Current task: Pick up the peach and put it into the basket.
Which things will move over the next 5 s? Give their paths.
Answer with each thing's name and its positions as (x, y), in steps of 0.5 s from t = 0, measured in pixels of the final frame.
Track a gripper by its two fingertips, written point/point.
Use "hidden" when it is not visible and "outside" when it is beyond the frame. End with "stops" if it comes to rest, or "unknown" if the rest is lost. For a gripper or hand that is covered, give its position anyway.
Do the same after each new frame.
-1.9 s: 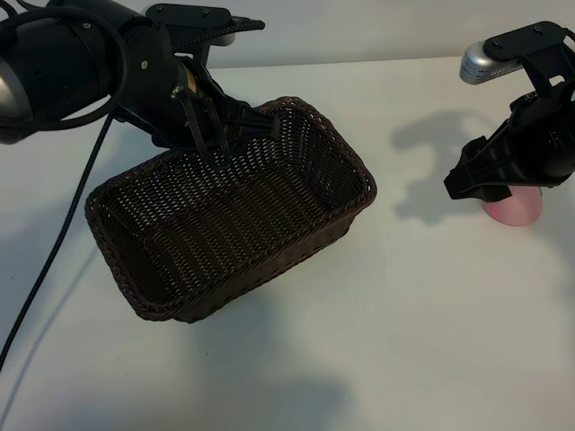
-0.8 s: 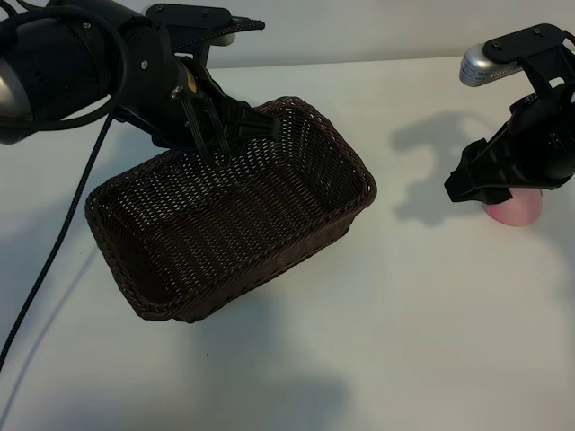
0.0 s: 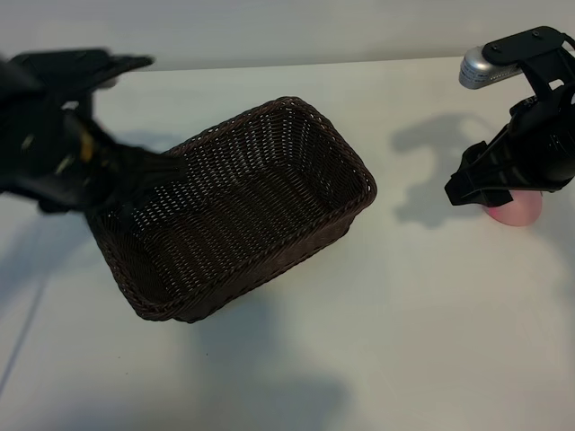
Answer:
dark brown wicker basket: (231, 209) (231, 209) (231, 209) (231, 209) (233, 208) (238, 206) (249, 204) (267, 205) (257, 191) (247, 177) (245, 164)
robot's left gripper: (102, 195)/(148, 192) (65, 241)/(108, 223) (98, 250)/(138, 232) (105, 253)/(141, 234) (117, 262)/(151, 244) (126, 256)/(143, 248) (136, 246)/(151, 239) (153, 226)/(164, 220) (119, 197)/(130, 190) (113, 188)/(123, 182) (117, 158)/(128, 153)
robot's right gripper: (453, 195)/(495, 181) (454, 199)/(495, 185) (454, 200)/(495, 186) (450, 199)/(492, 186) (450, 199)/(492, 186) (450, 199)/(491, 186) (451, 201)/(492, 188) (451, 201)/(492, 188) (451, 202)/(492, 189) (450, 203)/(491, 190) (451, 207)/(492, 194)

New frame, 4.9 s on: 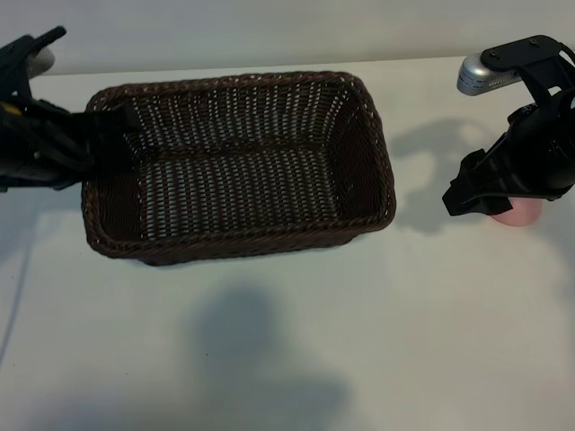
dark brown wicker basket: (239, 166) (266, 155) (290, 148) (299, 160) (304, 164) (308, 168) stops
robot's left gripper: (114, 163)/(125, 158) (129, 144)/(140, 140) (180, 136)/(190, 133) (198, 151)/(207, 148) (204, 158)/(213, 154) (197, 159)/(221, 151) (171, 136)/(216, 125) (89, 88)/(142, 89) outside outside outside

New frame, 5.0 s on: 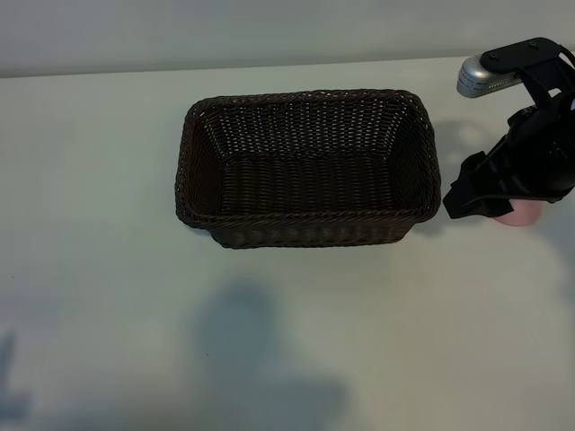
pink peach: (513, 200) (513, 200) (513, 200) (513, 200) (513, 200) (513, 200) (518, 185) (528, 159) (537, 132) (481, 126) (394, 137)
robot's right gripper: (451, 209)/(492, 195) (451, 209)/(492, 195) (451, 209)/(492, 195) (481, 179)/(528, 171) (488, 179)/(533, 175) (488, 187)/(532, 182) (497, 200)/(537, 196) (520, 193)/(523, 193) (549, 121)/(553, 121) (494, 108)/(498, 107) (377, 114)/(380, 113)

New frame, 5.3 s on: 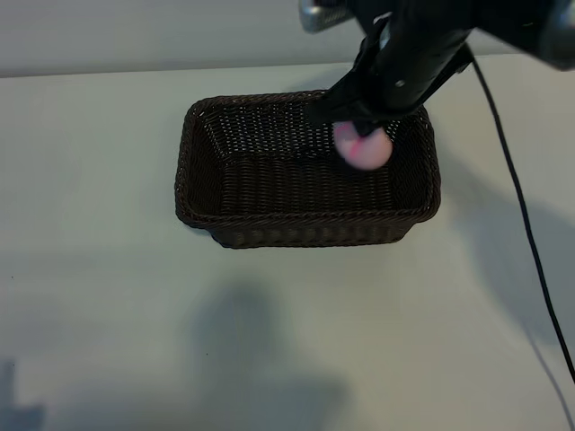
pink peach: (363, 143) (355, 182) (349, 190) (346, 195) stops
robot's right gripper: (360, 128)/(363, 127) (350, 174)/(353, 173) (330, 182)/(365, 168) (326, 131)/(368, 117) (486, 54)/(532, 48) outside outside outside outside outside outside

